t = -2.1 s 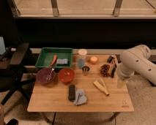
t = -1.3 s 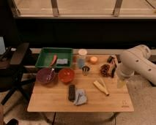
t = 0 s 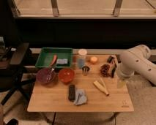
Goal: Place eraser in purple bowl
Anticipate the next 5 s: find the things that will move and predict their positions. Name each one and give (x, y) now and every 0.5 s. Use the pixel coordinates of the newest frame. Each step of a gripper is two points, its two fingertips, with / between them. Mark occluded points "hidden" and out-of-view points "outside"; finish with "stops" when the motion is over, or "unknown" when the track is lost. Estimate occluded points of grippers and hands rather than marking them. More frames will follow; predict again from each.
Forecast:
robot's right gripper: (119, 88)/(116, 74) (119, 88)/(116, 74) (119, 88)/(116, 74) (108, 90)/(105, 76) (94, 93)/(94, 79) (92, 93)/(93, 79) (81, 93)/(85, 79) (76, 94)/(81, 80) (71, 95)/(75, 82) (67, 95)/(72, 83) (69, 92)/(74, 81)

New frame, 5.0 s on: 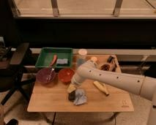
black eraser: (72, 93) (72, 93) (72, 93) (71, 94) (73, 98) (71, 90) (70, 91) (70, 89) stops
gray cloth: (80, 97) (80, 97) (80, 97) (80, 98) (83, 100) (91, 87) stops
robot's right gripper: (69, 92)/(74, 81) (70, 92)/(75, 82) (72, 92)/(77, 84) (74, 90)/(75, 88) (75, 88)/(75, 88) (73, 84)/(73, 83) (64, 80)/(64, 79) (53, 83)/(54, 76) (64, 92)/(65, 76) (70, 90)/(70, 75) (71, 91)/(71, 76)

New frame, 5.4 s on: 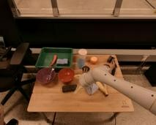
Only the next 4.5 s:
black eraser: (69, 88) (70, 88) (70, 88) (69, 88) (69, 88) (66, 83) (59, 75) (53, 72) (49, 72) (47, 72)
robot's right gripper: (75, 93)/(75, 77) (77, 96)/(78, 81) (74, 96)/(75, 82) (72, 95)/(72, 85) (73, 91)/(73, 88) (71, 85)/(71, 84) (63, 76)/(63, 75) (58, 74)/(58, 71) (56, 78)/(54, 67) (54, 78)/(53, 67)

